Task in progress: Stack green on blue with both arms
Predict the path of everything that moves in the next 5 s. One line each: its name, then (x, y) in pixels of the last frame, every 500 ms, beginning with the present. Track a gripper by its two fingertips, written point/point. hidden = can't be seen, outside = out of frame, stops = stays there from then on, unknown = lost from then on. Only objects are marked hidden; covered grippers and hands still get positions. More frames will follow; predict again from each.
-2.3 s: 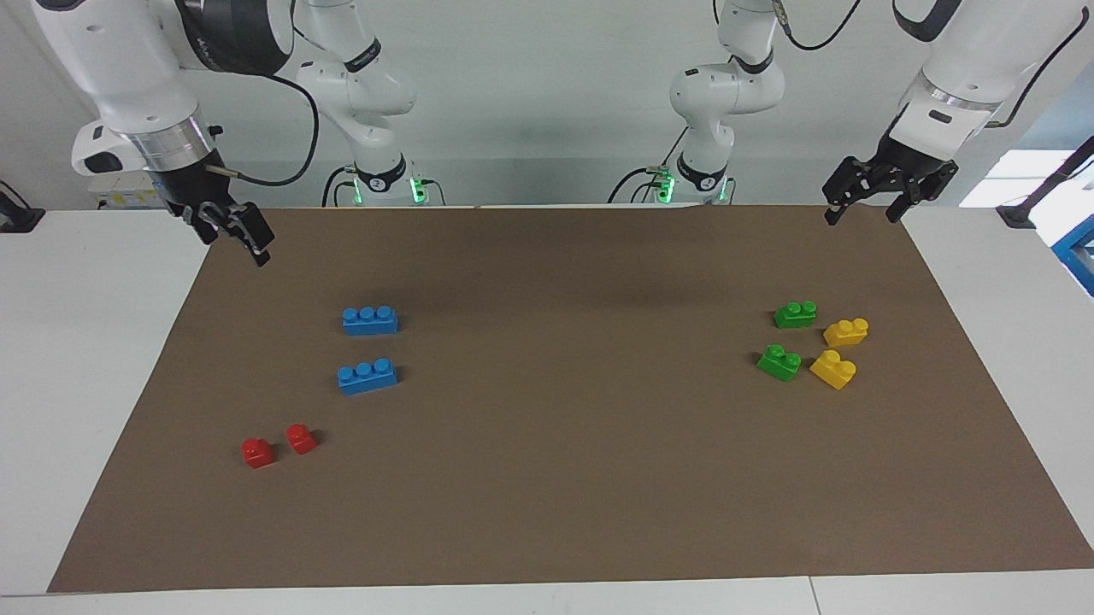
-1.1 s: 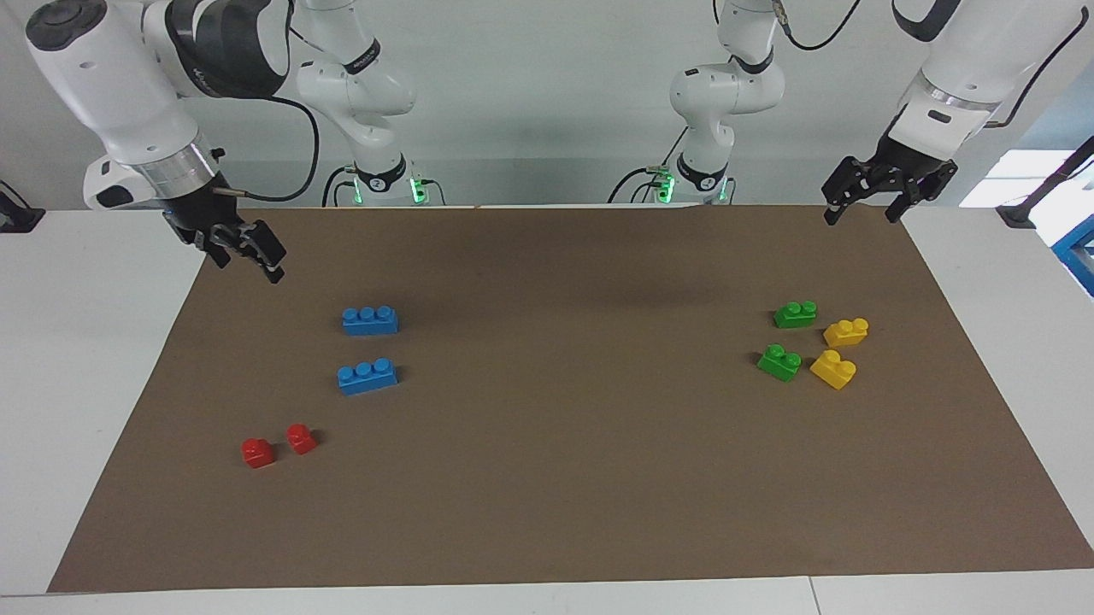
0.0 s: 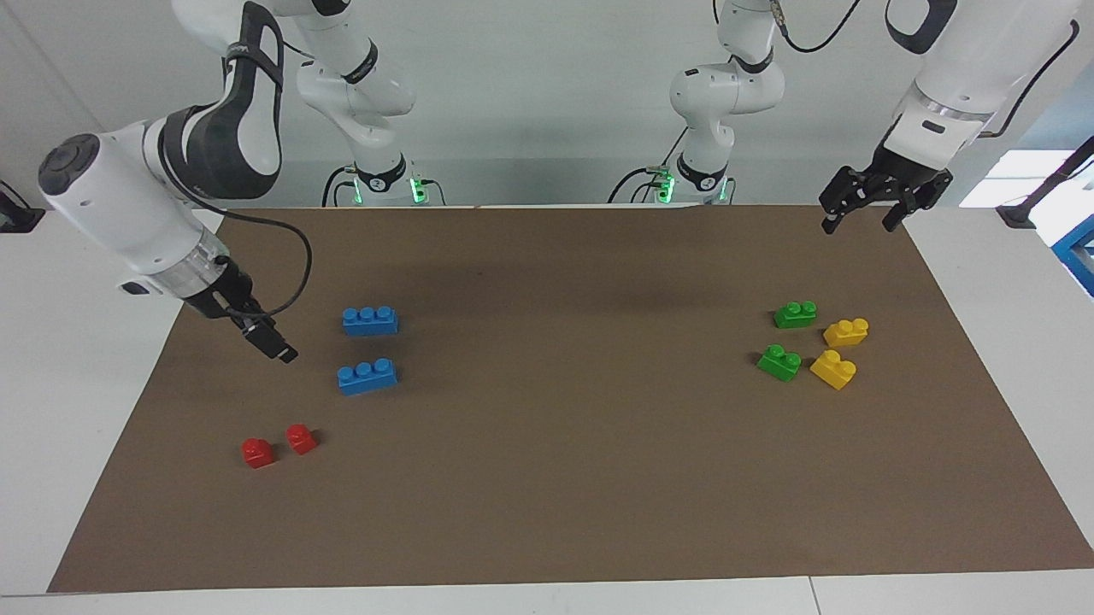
long blue toy brick: (367, 376) (367, 376) (367, 376) (367, 376) (367, 376) (367, 376) (367, 376) (369, 376) (386, 373) (479, 351) (574, 335)
green toy brick: (779, 362) (779, 362) (779, 362) (779, 362) (779, 362) (779, 362) (779, 360) (783, 359) (790, 361) (779, 348) (729, 323)
robot's left gripper: (826, 242)/(880, 238) (796, 286)/(837, 273) (782, 335)/(801, 307) (776, 357)/(790, 327) (779, 371)/(788, 339) (774, 379)/(784, 348) (779, 377)/(786, 355) (785, 375)/(789, 363) (797, 376)/(798, 363) (786, 367)/(784, 352) (737, 340)/(735, 324)
robot's right gripper: (290, 339)/(303, 372) (338, 362)/(340, 400) (350, 365)/(353, 405) (347, 358)/(350, 397) (349, 361)/(354, 398) (344, 367)/(349, 403) (352, 372)/(356, 403) (357, 382)/(359, 396) (364, 379)/(365, 395) (508, 328)/(507, 345) (560, 335)/(558, 351)

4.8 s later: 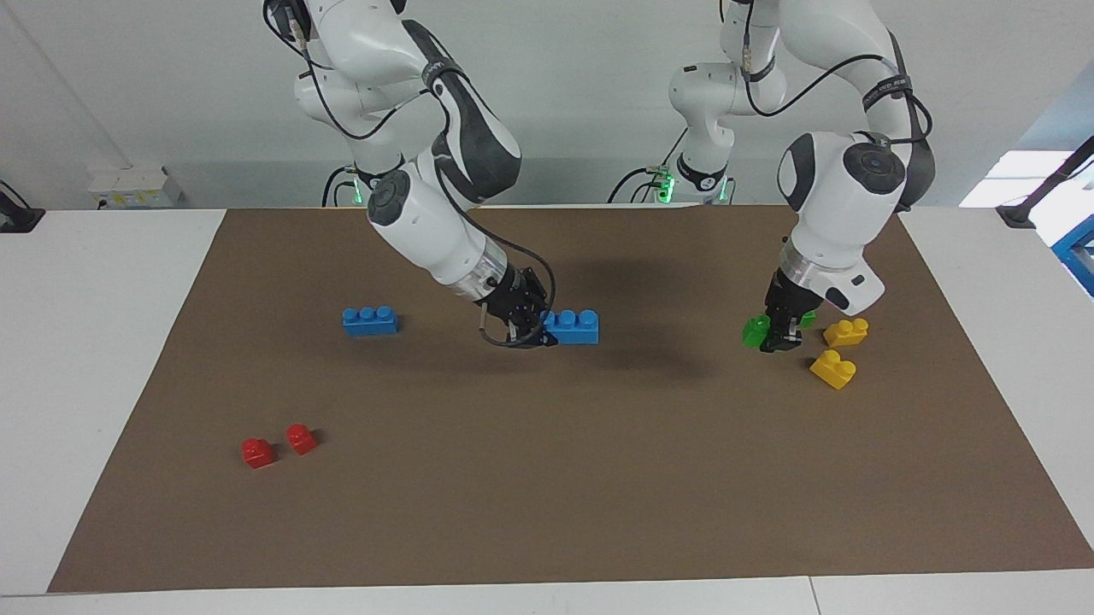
long blue toy brick: (571, 328) (576, 342) (575, 345) (570, 351) (567, 359) stops
green toy brick: (762, 331) (688, 313) (634, 300) (601, 299) (592, 307) (587, 319) (573, 332) (573, 340) (574, 345) stops
robot's left gripper: (767, 350)/(765, 334) (695, 330)/(693, 315) (637, 314)/(635, 299) (603, 315)/(601, 301) (593, 326)/(592, 312) (589, 337)/(588, 323) (574, 347)/(575, 334) (573, 354)/(575, 342) stops
robot's right gripper: (554, 327)/(553, 344) (560, 340)/(560, 356) (559, 343)/(560, 358) (554, 353)/(555, 367) (553, 358)/(553, 372) stops

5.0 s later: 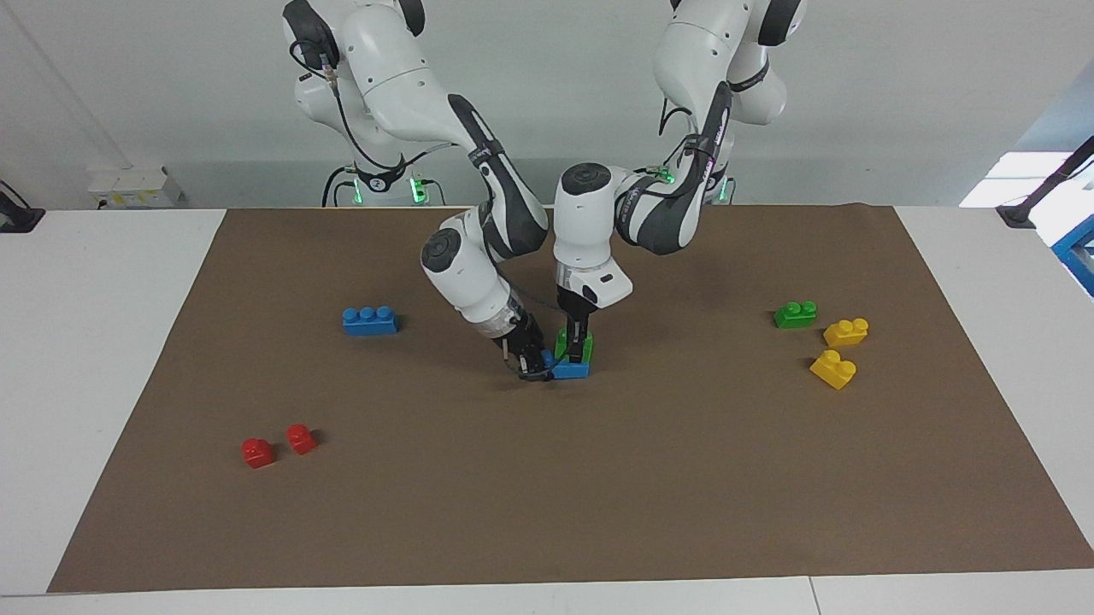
robot's left gripper: (575, 363)/(577, 350) (575, 367)/(575, 354) (580, 377)/(582, 350) (608, 381)/(608, 346) (634, 367)/(631, 331) (694, 359)/(697, 321) (772, 339)/(796, 307) (835, 278)/(877, 260) (831, 240)/(882, 230) (836, 220)/(889, 211) (835, 217)/(888, 209)
robot's right gripper: (549, 366)/(550, 379) (549, 365)/(550, 379) (549, 365)/(550, 379) (549, 351)/(551, 388) (523, 352)/(525, 394) (413, 343)/(420, 386) (263, 321)/(305, 339) (229, 264)/(286, 270) (235, 231)/(291, 238) (253, 227)/(311, 231) (244, 228)/(302, 233)

